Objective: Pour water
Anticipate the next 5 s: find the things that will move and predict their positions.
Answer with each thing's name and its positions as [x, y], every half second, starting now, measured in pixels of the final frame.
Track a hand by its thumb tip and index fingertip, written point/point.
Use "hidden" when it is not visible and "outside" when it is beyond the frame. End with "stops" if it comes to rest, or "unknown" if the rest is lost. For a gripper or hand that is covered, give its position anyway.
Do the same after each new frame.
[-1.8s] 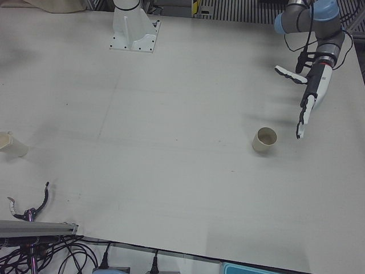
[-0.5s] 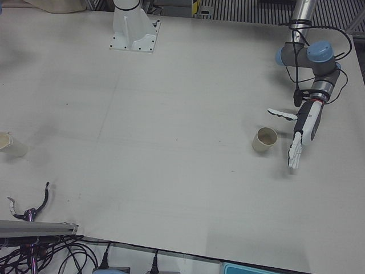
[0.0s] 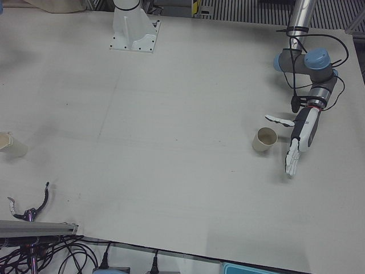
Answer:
right robot hand: [265, 116]/[287, 172] [262, 118]/[282, 173] [260, 118]/[277, 172] [257, 117]/[271, 171] [255, 117]/[267, 171] [255, 116]/[267, 170] [255, 117]/[267, 169] [254, 120]/[265, 168] [253, 123]/[264, 167] [253, 125]/[261, 159] [253, 126]/[258, 150]

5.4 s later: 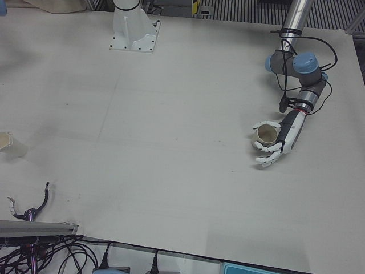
beige round cup: [264, 136] [258, 133] [258, 133] [258, 132] [260, 132] [261, 132] [262, 131] [263, 131] [264, 131] [258, 129] [245, 127]
tall cream plastic cup: [11, 144] [11, 144] [11, 144] [11, 144] [11, 144] [11, 144] [11, 144] [12, 143] [13, 140] [12, 135] [8, 128]
right robot hand: [253, 128]/[255, 143] [247, 124]/[249, 139] [246, 123]/[248, 139] [247, 123]/[249, 139] [248, 123]/[250, 139] [249, 123]/[251, 139] [251, 122]/[253, 137] [252, 122]/[254, 136] [253, 122]/[255, 136] [247, 120]/[249, 135] [235, 117]/[235, 132]
left robot hand: outside outside outside outside outside [9, 125]/[0, 160] [14, 129]/[0, 160] [19, 132]/[3, 157] [24, 134]/[11, 150] [24, 132]/[13, 143] [18, 127]/[9, 135]

